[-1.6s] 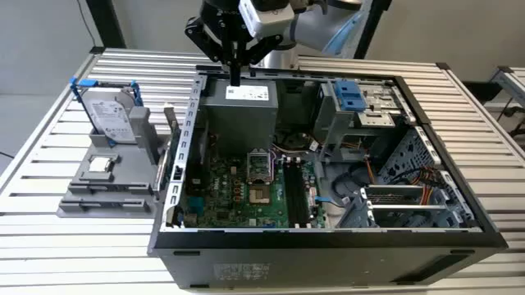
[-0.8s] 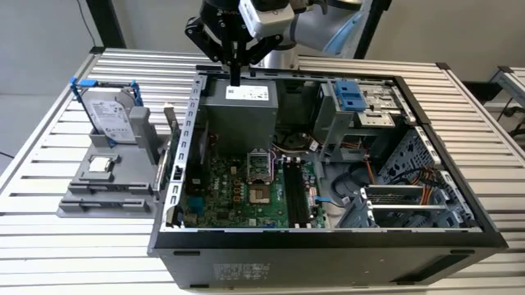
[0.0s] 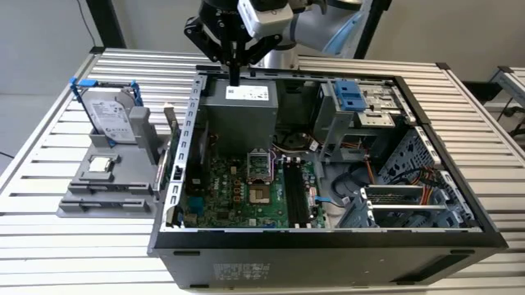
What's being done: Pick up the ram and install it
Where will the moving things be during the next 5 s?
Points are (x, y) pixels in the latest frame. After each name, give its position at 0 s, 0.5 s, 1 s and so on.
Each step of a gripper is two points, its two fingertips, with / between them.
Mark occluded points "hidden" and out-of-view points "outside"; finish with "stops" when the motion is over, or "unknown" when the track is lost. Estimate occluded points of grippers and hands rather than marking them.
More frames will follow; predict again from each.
gripper: (236, 82)/(236, 82) (231, 82)/(231, 82) (222, 82)/(222, 82) (215, 81)/(215, 81) (208, 81)/(208, 81) (204, 81)/(204, 81) (198, 81)/(198, 81) (192, 81)/(192, 81) (187, 80)/(187, 80) (179, 80)/(179, 80) (171, 80)/(171, 80)

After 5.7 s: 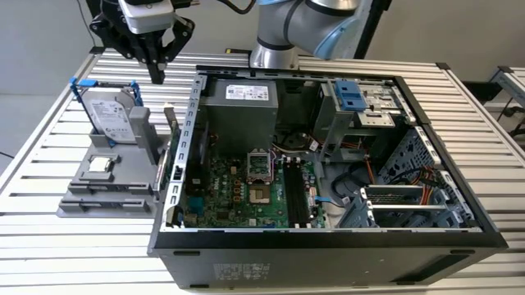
gripper: (161, 80)/(161, 80) (154, 79)/(154, 79) (147, 79)/(147, 79) (139, 79)/(139, 79) (132, 79)/(132, 79) (124, 78)/(124, 78) (116, 78)/(116, 78) (108, 78)/(108, 78) (99, 78)/(99, 78) (90, 77)/(90, 77) (81, 77)/(81, 77)

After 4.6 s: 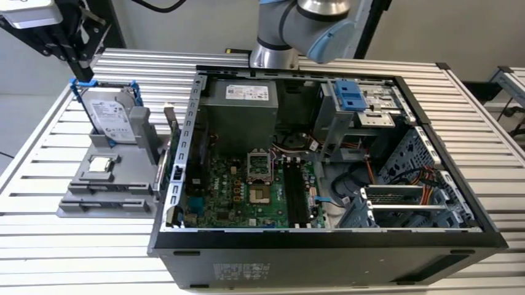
gripper: (88, 77)/(88, 77) (80, 77)/(80, 77) (80, 77)/(80, 77) (77, 81)/(77, 81) (74, 85)/(74, 85) (71, 90)/(71, 90) (67, 96)/(67, 96) (63, 101)/(63, 101) (60, 106)/(60, 106) (57, 110)/(57, 110) (54, 114)/(54, 114)

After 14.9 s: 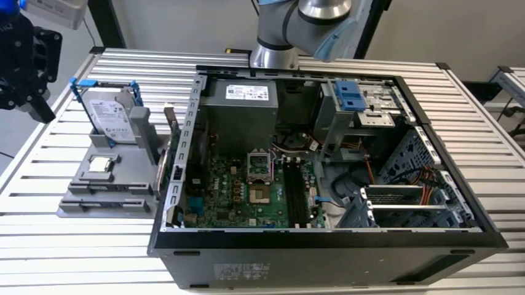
gripper: (45, 117)/(45, 117) (47, 117)/(47, 117) (51, 117)/(51, 117) (52, 117)/(52, 117) (52, 117)/(52, 117) (52, 116)/(52, 116) (52, 116)/(52, 116) (51, 116)/(51, 116) (53, 112)/(53, 112) stops

